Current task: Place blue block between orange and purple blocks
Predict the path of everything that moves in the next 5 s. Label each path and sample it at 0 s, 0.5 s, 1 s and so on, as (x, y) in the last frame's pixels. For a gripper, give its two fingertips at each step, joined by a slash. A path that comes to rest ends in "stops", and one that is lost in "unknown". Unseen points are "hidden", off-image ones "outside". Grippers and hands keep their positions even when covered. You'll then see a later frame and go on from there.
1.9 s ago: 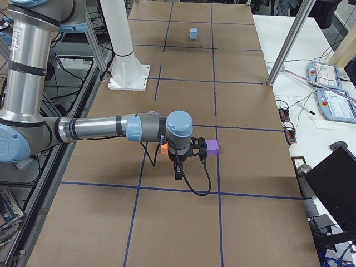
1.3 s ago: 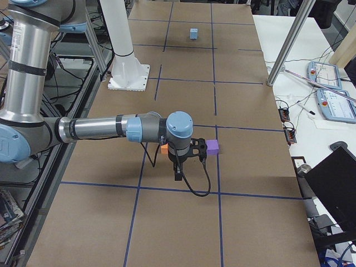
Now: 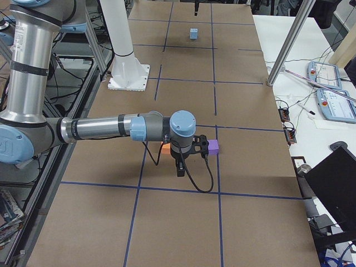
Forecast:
light blue block: (194, 34) (194, 34) (193, 34) (193, 34) (195, 40) (197, 51) (195, 67) (193, 73) (193, 75) stops
robot's left gripper: (195, 12)/(195, 16) (195, 27)/(194, 32) (195, 29)/(195, 35) (193, 32)/(193, 38) (196, 36)/(195, 40) (199, 49)/(199, 52) (195, 67)/(195, 71) (195, 75)/(194, 80) (194, 76)/(193, 81) (195, 74)/(194, 82) (203, 66)/(202, 72)
robot's right gripper: (178, 154)/(180, 173) (178, 154)/(180, 173) (178, 154)/(179, 173) (177, 154)/(179, 173) (177, 154)/(179, 172) (178, 151)/(180, 170) (178, 148)/(180, 166) (177, 150)/(179, 168) (177, 149)/(179, 168) (179, 147)/(182, 165) (192, 130)/(194, 148)

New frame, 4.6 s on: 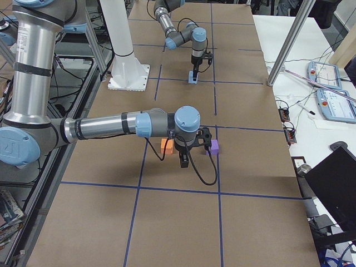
light blue block: (193, 77) (193, 77) (193, 77) (193, 77) (193, 77) (193, 77) (193, 77) (194, 79) (194, 88) (194, 108) (192, 124)
robot's left gripper: (196, 74)/(194, 81) (203, 64)/(203, 70) (206, 46)/(204, 51) (206, 30)/(203, 34) (204, 24)/(200, 29) stops
robot's right gripper: (180, 146)/(183, 164) (195, 125)/(196, 142) (205, 88)/(204, 102) (194, 74)/(193, 84) (193, 69)/(192, 78) (196, 70)/(194, 78) (194, 74)/(192, 82) (196, 76)/(195, 82) (196, 86)/(195, 93) (196, 108)/(196, 115) (193, 123)/(193, 131)

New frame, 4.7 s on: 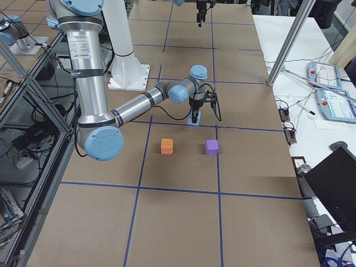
light blue block: (194, 118) (191, 129) (188, 138) (189, 145) (189, 144) (190, 145) (190, 146) (190, 146) (190, 146) (190, 146) hidden
robot's left gripper: (203, 23)/(199, 28) (203, 23)/(199, 28) (203, 23)/(199, 28) (203, 23)/(200, 28) (203, 23)/(199, 28) (202, 23)/(199, 28) (202, 23)/(199, 28) (202, 23)/(199, 28) (201, 22)/(198, 27) (203, 10)/(199, 16) outside/(201, 2)
robot's right gripper: (195, 116)/(194, 123) (191, 128)/(191, 136) (188, 138)/(187, 146) (190, 142)/(189, 149) (191, 141)/(190, 149) (191, 142)/(190, 150) (192, 143)/(191, 151) (196, 137)/(195, 150) (203, 132)/(200, 146) (196, 146)/(193, 163) (185, 154)/(184, 172)

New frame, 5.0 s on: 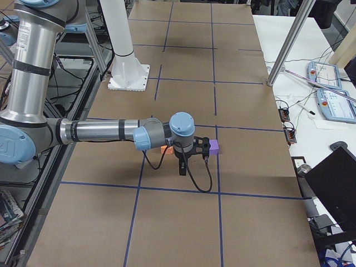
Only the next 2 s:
robot's left gripper: outside/(201, 2) outside outside stops

